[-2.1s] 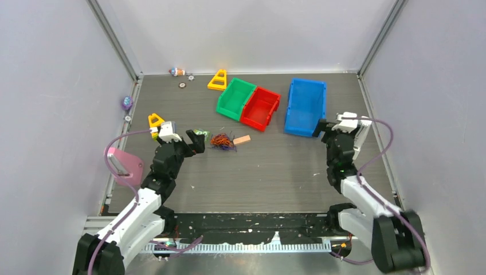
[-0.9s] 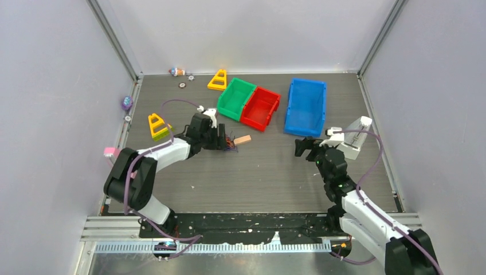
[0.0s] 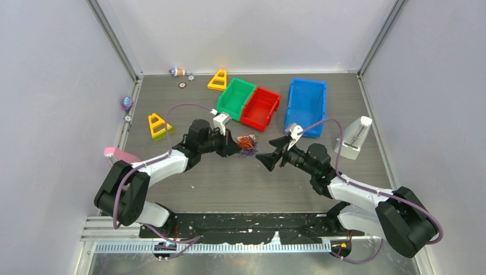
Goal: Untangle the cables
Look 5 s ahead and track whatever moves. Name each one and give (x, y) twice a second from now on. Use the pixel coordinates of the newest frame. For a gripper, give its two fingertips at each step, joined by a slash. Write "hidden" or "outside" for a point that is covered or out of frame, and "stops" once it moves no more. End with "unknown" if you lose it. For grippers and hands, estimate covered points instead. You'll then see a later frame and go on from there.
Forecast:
orange cable: (246, 144) (246, 143) (239, 138) (243, 142) (256, 148) (246, 145) (218, 140) (240, 147) (250, 166) (249, 166) (245, 164)
dark purple cable: (248, 147) (248, 145) (244, 139) (247, 144) (258, 152) (250, 153) (222, 146) (240, 150) (252, 169) (252, 169) (248, 168)
purple cable: (248, 150) (252, 146) (250, 141) (251, 146) (259, 153) (251, 155) (223, 149) (242, 150) (252, 167) (252, 167) (248, 164)
black cable: (247, 145) (249, 143) (244, 137) (247, 141) (258, 150) (249, 150) (221, 143) (239, 147) (248, 166) (248, 166) (245, 164)
small wooden block: (246, 138) (246, 138) (246, 138) (246, 138) (246, 138) (246, 138) (246, 138) (256, 140) (267, 145) stops
robot's left gripper: (241, 148)/(241, 148) (244, 150)/(245, 150) (223, 141)/(224, 141) (240, 147)/(240, 147) (248, 152)/(248, 153) (232, 140)/(233, 140) (203, 137)/(203, 137) (238, 148)/(238, 148) (236, 143)/(249, 154) (241, 154)/(249, 159) (249, 160)/(250, 161)
robot's right gripper: (256, 155)/(268, 142) (255, 150)/(255, 150) (290, 137)/(291, 137) (266, 147)/(281, 139) (254, 154)/(259, 148) (276, 137)/(276, 137) (299, 136)/(300, 136) (266, 148)/(281, 141) (263, 147)/(278, 139) (261, 148)/(274, 140) (260, 150)/(274, 142)

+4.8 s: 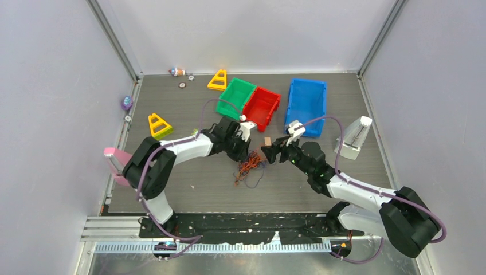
orange cable: (248, 166) (242, 163) (245, 151) (248, 143) (260, 138) (265, 141) (250, 149) stops
dark purple cable: (251, 169) (245, 166) (245, 154) (244, 144) (242, 139) (228, 143) (238, 162) stops
purple cable: (251, 166) (244, 162) (246, 150) (247, 142) (257, 138) (262, 140) (246, 149) (247, 148) (248, 147) (249, 146) (249, 142)
black cable: (248, 166) (242, 162) (245, 151) (248, 143) (260, 138) (265, 141) (250, 149) stops
robot's left gripper: (247, 160)/(248, 161) (239, 158)/(240, 158) (238, 147)/(238, 147) (246, 146)/(246, 146) (213, 136)/(213, 136) (205, 141)/(210, 141) (230, 144)/(241, 151) (229, 142)/(241, 152) (236, 142)/(249, 153) (247, 148)/(248, 148) (245, 145)/(245, 146)
robot's right gripper: (262, 147)/(276, 139) (254, 153)/(267, 144) (245, 157)/(254, 148) (246, 151)/(249, 149) (272, 138)/(274, 138) (266, 144)/(267, 143) (252, 154)/(253, 153) (252, 151)/(253, 150) (253, 151)/(254, 151) (248, 155)/(254, 149) (257, 147)/(257, 147)

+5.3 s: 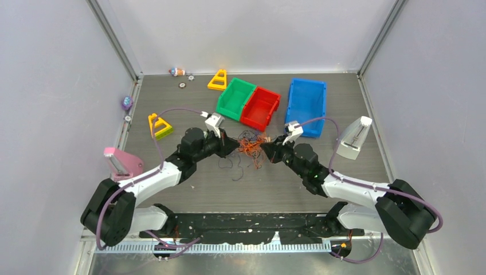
orange cable: (252, 148) (289, 137) (285, 137) (281, 137) (281, 137) (281, 137) (281, 137) (285, 137) (289, 137) stops
dark purple cable: (235, 162) (228, 159) (231, 160) (233, 161) (235, 161) (234, 159) (231, 149) (225, 116) (232, 91) (231, 98) (230, 106)
purple cable: (249, 139) (283, 135) (280, 135) (278, 135) (278, 135) (278, 135) (278, 135) (282, 136) (286, 137) stops
black cable: (251, 144) (286, 140) (282, 141) (278, 141) (278, 141) (278, 141) (278, 141) (282, 141) (286, 141) stops
robot's left gripper: (237, 142)/(237, 142) (205, 141)/(205, 141) (217, 143)/(225, 145) (209, 143)/(230, 149) (212, 156)/(232, 161) (218, 153)/(228, 154) (218, 153)/(218, 153) (218, 111)/(219, 111) (220, 84)/(220, 84) (238, 103)/(239, 103) (237, 111)/(237, 111)
robot's right gripper: (264, 143)/(265, 143) (294, 140)/(295, 140) (273, 140)/(274, 140) (288, 139)/(289, 139) (289, 139)/(290, 139) (289, 139)/(290, 139) (289, 139)/(290, 139) (294, 139)/(295, 139) (298, 139)/(299, 139) stops

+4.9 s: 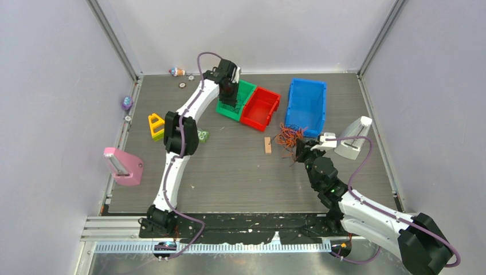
orange cable: (289, 137) (289, 137) (288, 138) (281, 141) (265, 149) (259, 149) (266, 143) (270, 151) (265, 152) (264, 153) (279, 148)
dark purple cable: (231, 103) (228, 111) (226, 118) stops
purple cable: (286, 137) (286, 137) (286, 137) (279, 142) (260, 152) (256, 153) (263, 145) (251, 150) (248, 147) (243, 137) (232, 132)
black cable: (286, 141) (286, 141) (286, 141) (281, 144) (266, 155) (264, 156) (275, 149) (274, 152) (269, 152) (268, 155) (277, 149)
green bin: (236, 100) (229, 110) (225, 117) stops
red bin: (260, 109) (256, 114) (254, 118) stops
robot's left gripper: (236, 106)/(236, 106) (230, 127)/(230, 127) (224, 109)/(236, 111) (213, 110)/(233, 114) (235, 147)/(249, 156) (253, 145)/(253, 146) (234, 138)/(235, 139) (231, 141)/(231, 141) (235, 141)/(236, 141) (223, 123)/(224, 123) (169, 123)/(169, 122)
robot's right gripper: (299, 139)/(300, 139) (299, 139)/(300, 139) (299, 139)/(300, 139) (290, 142)/(291, 142) (267, 149)/(268, 148) (261, 149)/(262, 148) (290, 136)/(291, 136) (286, 139)/(301, 139) (260, 147)/(277, 139) (269, 147)/(270, 147) (303, 142)/(303, 142)

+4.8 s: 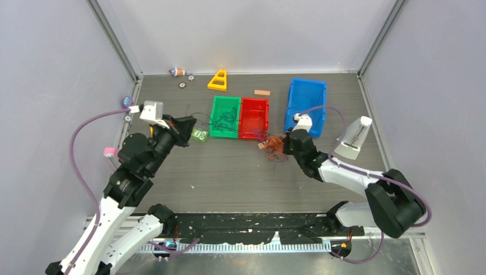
orange cable: (275, 147) (285, 150) (292, 152) (286, 154) (286, 156) (286, 157) (286, 157) (286, 157) (288, 158) (291, 156) (301, 155)
purple cable: (234, 128) (228, 137) (228, 146) (245, 160) (246, 160) (249, 159) (251, 159) (252, 159) (254, 159) (249, 156) (223, 151)
black cable: (276, 149) (279, 149) (282, 149) (279, 150) (278, 151) (279, 152) (279, 152) (281, 152) (283, 154) (282, 155) (288, 158)
robot's left gripper: (194, 117)/(195, 117) (154, 128)/(155, 128) (165, 132)/(166, 132) (181, 138)/(198, 139) (209, 149)/(225, 153) (224, 159)/(238, 168) (243, 161)/(255, 174) (254, 153)/(267, 168) (262, 156)/(267, 163) (252, 157)/(252, 157) (205, 136)/(205, 136)
robot's right gripper: (285, 140)/(286, 140) (315, 143)/(315, 143) (307, 143)/(307, 143) (292, 142)/(294, 142) (280, 142)/(296, 139) (278, 139)/(294, 138) (282, 142)/(283, 142) (281, 143)/(282, 143) (281, 142)/(282, 142) (295, 140)/(296, 140) (312, 143)/(312, 143)

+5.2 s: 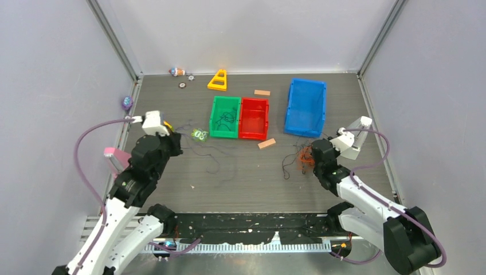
purple cable: (206, 150) (177, 143) (195, 129) (199, 106) (208, 90) (217, 82) (224, 88) (224, 99) (220, 104) (217, 92) (219, 85)
robot's left gripper: (180, 133)/(180, 133) (170, 128)/(170, 128) (185, 108)/(185, 108) (194, 92)/(194, 92) (203, 77)/(204, 77) (210, 65)/(211, 65) (216, 72)/(217, 72) (218, 86)/(218, 86) (211, 92)/(212, 92) (209, 80)/(209, 80) (217, 71)/(218, 71)

